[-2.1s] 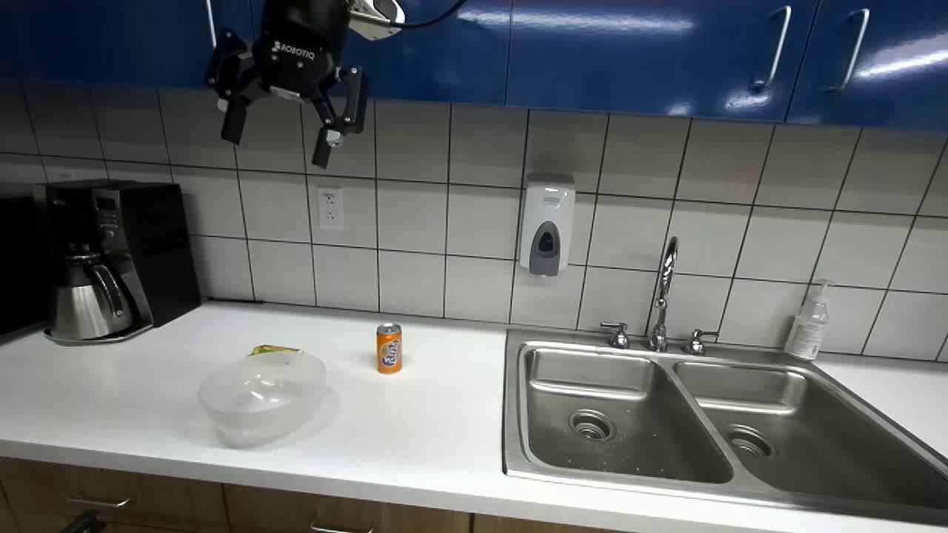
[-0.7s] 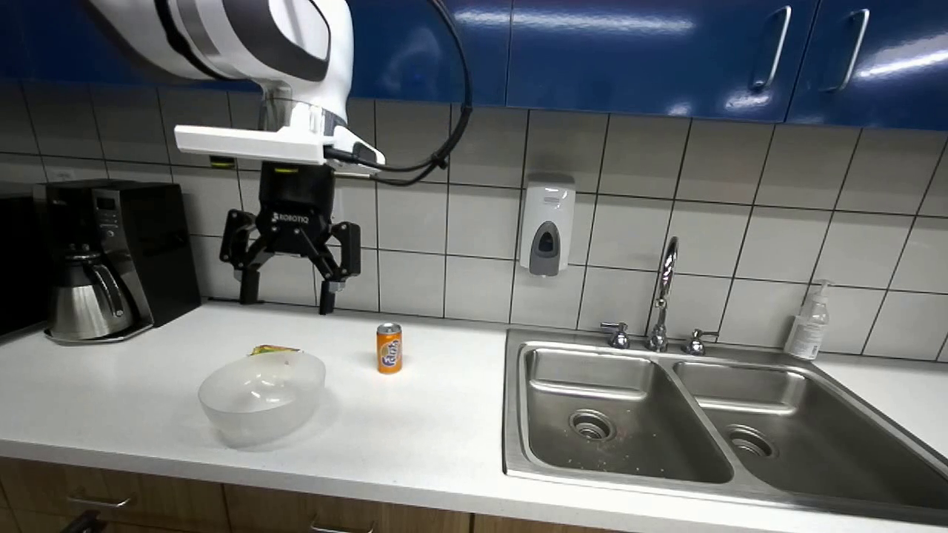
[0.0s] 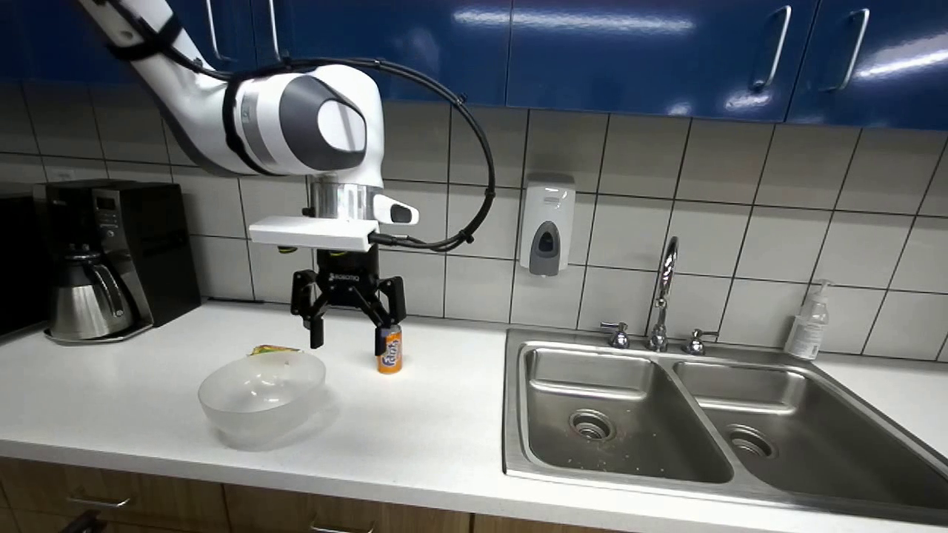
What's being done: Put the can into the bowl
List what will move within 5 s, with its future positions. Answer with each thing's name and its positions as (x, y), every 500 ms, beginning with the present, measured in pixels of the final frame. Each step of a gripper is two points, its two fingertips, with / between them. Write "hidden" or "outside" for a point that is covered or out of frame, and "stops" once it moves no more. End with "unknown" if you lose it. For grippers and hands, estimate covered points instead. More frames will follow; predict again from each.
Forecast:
gripper: (379, 353)/(319, 348) (407, 345)/(357, 340) (416, 336)/(374, 330) (413, 327)/(376, 320) (407, 331)/(374, 323) (407, 335)/(375, 328) (407, 335)/(375, 327) (400, 338)/(368, 331) (401, 343)/(369, 337) (406, 348)/(374, 343) (404, 348)/(382, 345)

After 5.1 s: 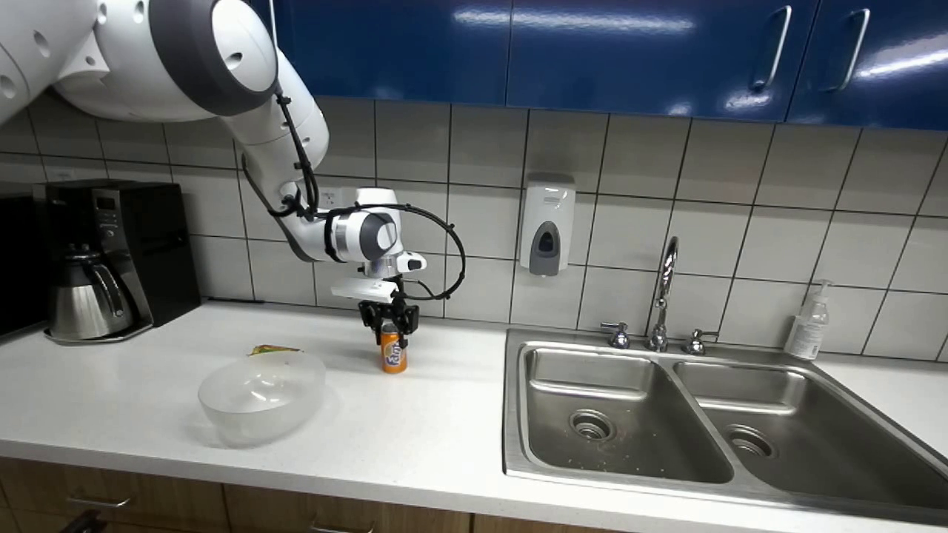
orange Fanta can: (393, 348) (395, 338) (391, 333) (384, 325) (373, 316) (354, 307) (321, 312) (287, 325) (267, 353) (262, 378) (262, 390)
gripper: (404, 348)/(382, 345) (406, 338)/(384, 335) (401, 332)/(379, 329) (394, 326)/(371, 322) (386, 315)/(361, 310) (367, 306)/(341, 301) (333, 309)/(305, 306) (298, 320)/(270, 317) (282, 349)/(251, 348) (275, 377)/(245, 375) (277, 383)/(247, 381)

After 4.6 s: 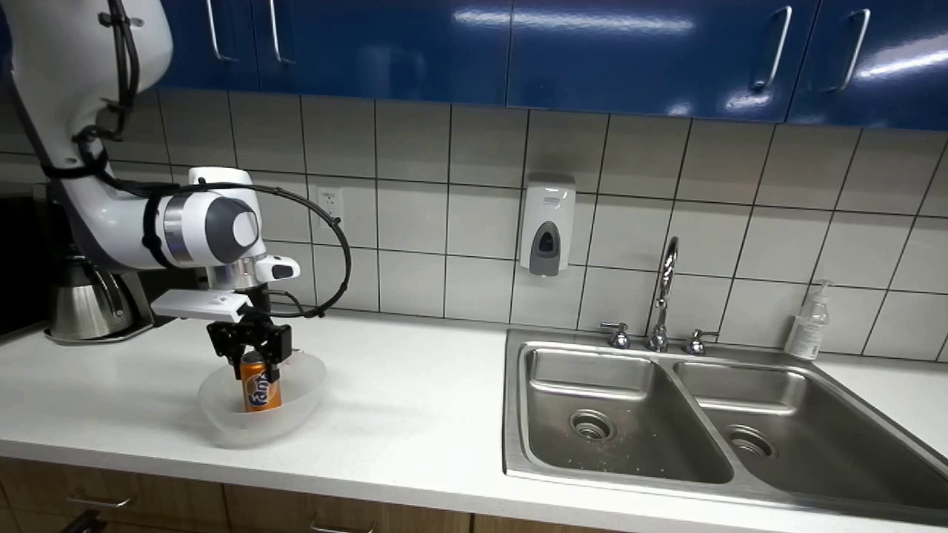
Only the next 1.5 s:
gripper: (274, 379)/(244, 377) (278, 383)/(248, 381) (288, 373)/(245, 370) (291, 356)/(248, 353)

